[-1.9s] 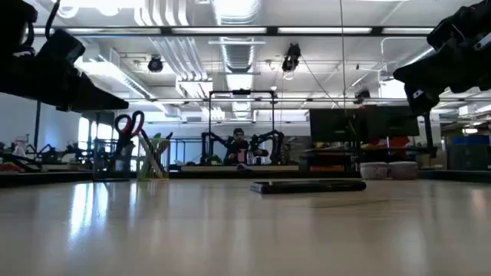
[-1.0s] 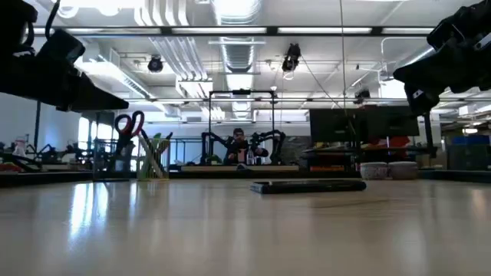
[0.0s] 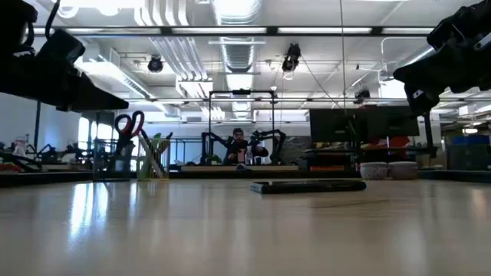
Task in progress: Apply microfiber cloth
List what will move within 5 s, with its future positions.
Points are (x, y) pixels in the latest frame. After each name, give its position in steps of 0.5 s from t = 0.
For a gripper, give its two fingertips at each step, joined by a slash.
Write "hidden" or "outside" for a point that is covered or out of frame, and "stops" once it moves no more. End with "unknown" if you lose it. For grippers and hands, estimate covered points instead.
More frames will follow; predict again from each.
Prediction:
left gripper: (129, 103)/(127, 107) (129, 103)/(127, 107) (129, 103)/(127, 107) (129, 103)/(127, 107) (129, 103)/(127, 107) (130, 96)/(129, 100) (131, 89)/(130, 94) (135, 74)/(135, 79) (143, 49)/(144, 54) (158, 49)/(159, 55) (178, 67)/(179, 73)

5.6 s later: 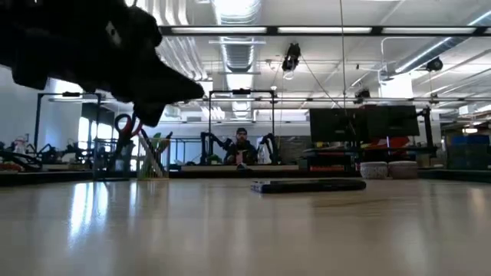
orange spray bottle: hidden hidden hidden (312, 123) (292, 116) (271, 109) (253, 107) (255, 111) (237, 114) (191, 108) (158, 98)
left gripper: (202, 89)/(203, 95) (215, 90)/(215, 97) (228, 92)/(227, 99) (241, 94)/(239, 100) (251, 76)/(247, 85) (261, 59)/(255, 70) (267, 59)/(265, 70) (268, 64)/(269, 72) (253, 63)/(254, 71) (202, 46)/(209, 57) (167, 20)/(180, 36)
right gripper: outside outside outside (315, 61)/(311, 51) (298, 52)/(294, 43) (281, 43)/(276, 35) (264, 46)/(263, 37) (257, 50)/(259, 40) (278, 27)/(283, 21) (301, 80)/(300, 76) (345, 143)/(340, 139)

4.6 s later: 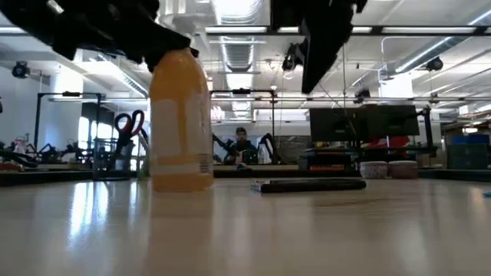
orange spray bottle: (181, 107) (155, 96) (147, 93) (151, 93) (154, 94) (155, 94) (150, 94) stops
black smartphone: (308, 186) (308, 186) (304, 186) (294, 185) (283, 184) (264, 182) stops
left gripper: (190, 41)/(198, 54) (166, 17)/(180, 34) (169, 7)/(184, 28) (178, 7)/(192, 28) (183, 10)/(195, 32) (178, 10)/(194, 33) (152, 0)/(183, 31) outside (219, 34)/(219, 52) (237, 122)/(233, 128) (244, 153)/(237, 163)
right gripper: (306, 94)/(303, 90) (354, 155)/(348, 151) (359, 186)/(354, 183) (319, 182)/(314, 179) (313, 188)/(309, 184) (310, 178)/(305, 174) (311, 133)/(306, 128) (278, 87)/(274, 84) (295, 108)/(290, 104) (302, 152)/(296, 144) (293, 163)/(288, 153)

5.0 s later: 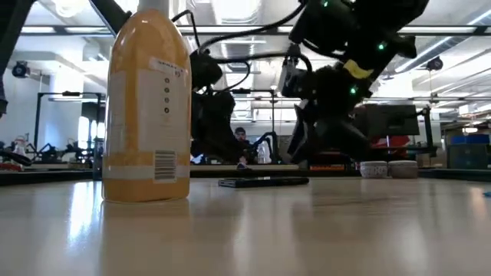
orange spray bottle: (148, 93) (143, 92) (143, 92) (143, 92) (141, 92) (133, 91) (130, 91) (127, 91) stops
black smartphone: (264, 182) (264, 182) (262, 182) (264, 183) (259, 183) (255, 179) (252, 172) (250, 161) (255, 127) (278, 90) (270, 90)
left gripper: (244, 153)/(237, 163) (257, 163)/(236, 176) (257, 163)/(245, 176) (256, 163)/(247, 179) (258, 163)/(249, 179) (257, 163)/(249, 179) (250, 157)/(243, 177) (226, 131)/(222, 147) (211, 78)/(213, 91) (183, 74)/(167, 90) (134, 80)/(107, 94)
right gripper: (293, 163)/(288, 153) (285, 185)/(273, 175) (280, 180)/(270, 171) (286, 178)/(271, 171) (285, 185)/(272, 171) (276, 183)/(266, 168) (272, 176)/(262, 158) (273, 163)/(262, 147) (276, 129)/(265, 114) (291, 82)/(288, 74) (284, 78)/(283, 71)

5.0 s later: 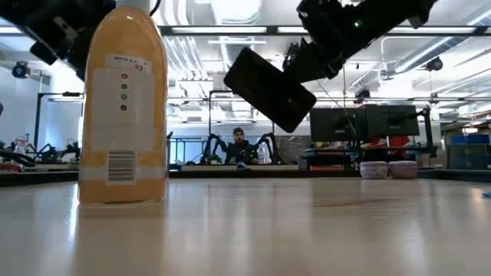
orange spray bottle: (124, 91) (140, 89) (155, 87) (160, 87) stops
black smartphone: (270, 90) (267, 79) (263, 68) (255, 28) (243, 5) (241, 0) (242, 0) (242, 0) (245, 4) (249, 17) (251, 25)
left gripper: (134, 80)/(107, 94) (136, 80)/(112, 96) (138, 80)/(116, 98) (158, 42)/(137, 55) (196, 17)/(173, 25) (225, 2)/(215, 23) (234, 0)/(247, 19) (236, 4)/(253, 22) (233, 26)/(251, 46) (236, 41)/(255, 61) (219, 46)/(231, 66)
right gripper: (284, 78)/(283, 71) (279, 72)/(278, 65) (273, 66)/(273, 59) (263, 29)/(262, 25) (250, 5)/(250, 4) (249, 0)/(249, 0) (249, 0)/(249, 0) (249, 0)/(249, 0) (245, 0)/(245, 0) stops

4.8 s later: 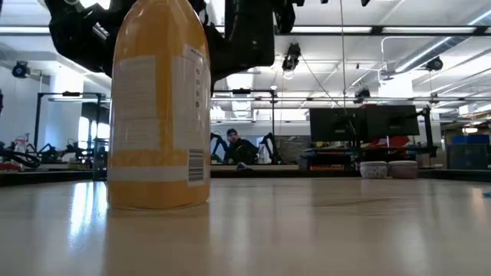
orange spray bottle: (160, 87) (158, 86) (155, 85) (193, 75) (235, 75) (235, 75) (235, 75) (235, 75) (235, 75) (239, 78) (243, 81)
black smartphone: (249, 19) (253, 33) (257, 47) (279, 59) (297, 38) (275, 44) (273, 33) (272, 24) (272, 25) (270, 29) (262, 20)
left gripper: (236, 43)/(256, 63) (193, 50)/(192, 70) (150, 57)/(128, 77) (153, 83)/(142, 103) (187, 89)/(198, 113) (136, 0)/(115, 29) (171, 0)/(151, 11) (203, 0)/(180, 0) (228, 0)/(200, 0) (242, 0)/(218, 0) (242, 0)/(216, 0)
right gripper: (244, 0)/(245, 0) (247, 7)/(248, 3) (250, 13)/(250, 6) (266, 19)/(266, 12) (284, 0)/(284, 0) (263, 8)/(263, 2) (261, 3)/(261, 1) (259, 0)/(259, 0) (259, 0)/(259, 0) (257, 0)/(257, 0) (252, 0)/(252, 0)

